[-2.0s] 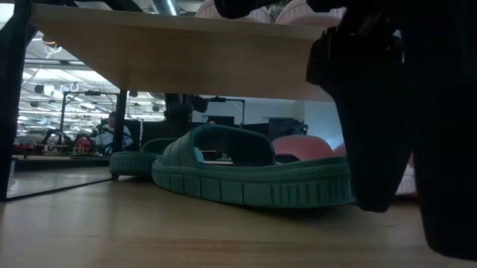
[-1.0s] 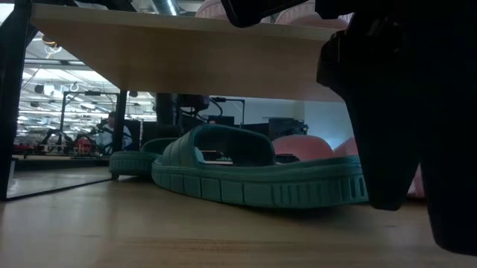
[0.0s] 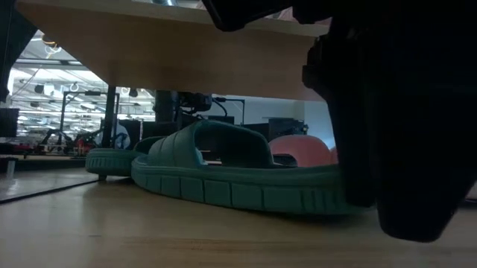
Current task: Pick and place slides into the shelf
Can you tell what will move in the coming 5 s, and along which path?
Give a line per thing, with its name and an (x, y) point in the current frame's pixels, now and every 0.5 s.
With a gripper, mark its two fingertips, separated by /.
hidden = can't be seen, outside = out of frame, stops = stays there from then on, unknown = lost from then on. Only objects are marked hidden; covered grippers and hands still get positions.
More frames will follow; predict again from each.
pink slide sandal: (318, 166) (318, 166) (318, 166) (312, 166) (309, 166) stops
pink slide sandal: (405, 169) (405, 169) (405, 169) (397, 168) (388, 168) (384, 167) stops
pink slide sandal: (234, 12) (234, 12) (234, 12) (223, 31) (221, 42) (221, 47) stops
pink slide sandal: (315, 16) (315, 16) (315, 16) (296, 32) (289, 43) (286, 48) stops
wooden shelf with black frame: (246, 78) (246, 78) (246, 78) (241, 88) (248, 95) (246, 98) (241, 99) stops
left gripper: (4, 100)/(0, 97) (4, 100)/(0, 97) (4, 100)/(0, 97) (4, 100)/(0, 97) (4, 100)/(0, 97) (72, 111)/(69, 107) (158, 125)/(154, 121) (151, 41)/(148, 22) (136, 16)/(119, 3) (143, 2)/(123, 0) outside
right gripper: (361, 204)/(410, 237) (343, 205)/(383, 236) (291, 39)/(339, 13) (194, 63)/(168, 0) (168, 71)/(123, 22) (211, 44)/(148, 16) (270, 9)/(190, 3) (296, 33)/(283, 0) (358, 25)/(373, 0) (404, 144)/(476, 130) (385, 145)/(457, 148)

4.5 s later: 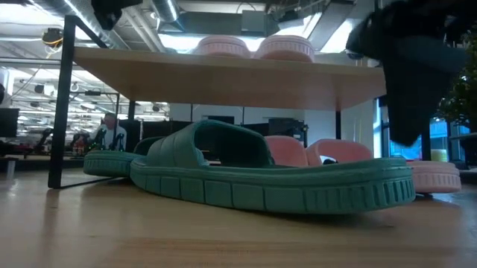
green slide sandal: (272, 170) (272, 170) (272, 170) (273, 170) (273, 170) (278, 172) (228, 137) (212, 160) (208, 168) (203, 167) (199, 166)
pink slide sandal: (306, 166) (306, 166) (306, 166) (306, 166) (306, 166) (306, 166) (306, 166) (297, 165) (291, 165) (287, 164) (282, 164)
pink slide sandal: (382, 167) (382, 167) (382, 167) (382, 167) (382, 167) (382, 167) (382, 167) (374, 168) (368, 168) (363, 168) (359, 167)
right gripper: (404, 144)/(476, 130) (385, 145)/(457, 148) (365, 147)/(437, 165) (374, 162)/(425, 177) (383, 176)/(413, 189) (380, 178)/(400, 191) (244, 104)/(260, 111) (215, 143)/(208, 152) (208, 157)/(194, 165) (198, 156)/(182, 162) (188, 156)/(170, 160)

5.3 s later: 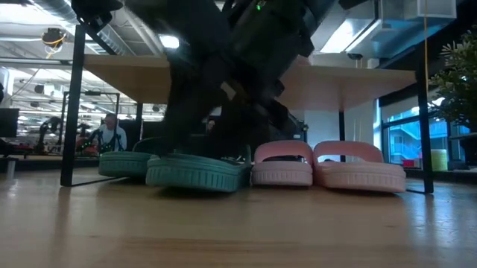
green slide sandal: (198, 165) (198, 165) (198, 165) (200, 167) (209, 165) stops
right gripper: (200, 155)/(159, 155) (164, 125)/(113, 82) (190, 151)/(146, 145) (192, 170)/(150, 156) (209, 169)/(174, 163) (209, 163)/(175, 160) (200, 83)/(165, 63) outside outside outside outside

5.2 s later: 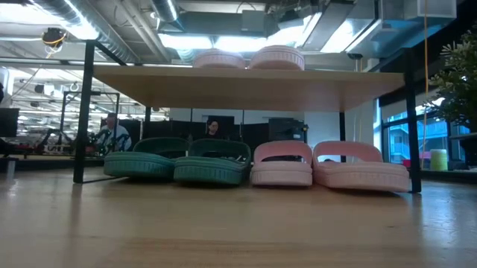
left gripper: outside outside (126, 40)/(130, 26) (114, 59)/(115, 43) (102, 82)/(98, 64) (109, 87)/(103, 65) stops
right gripper: outside (343, 9)/(348, 3) (366, 32)/(367, 15) (378, 53)/(379, 36) (380, 86)/(380, 66) (379, 97)/(372, 70) stops

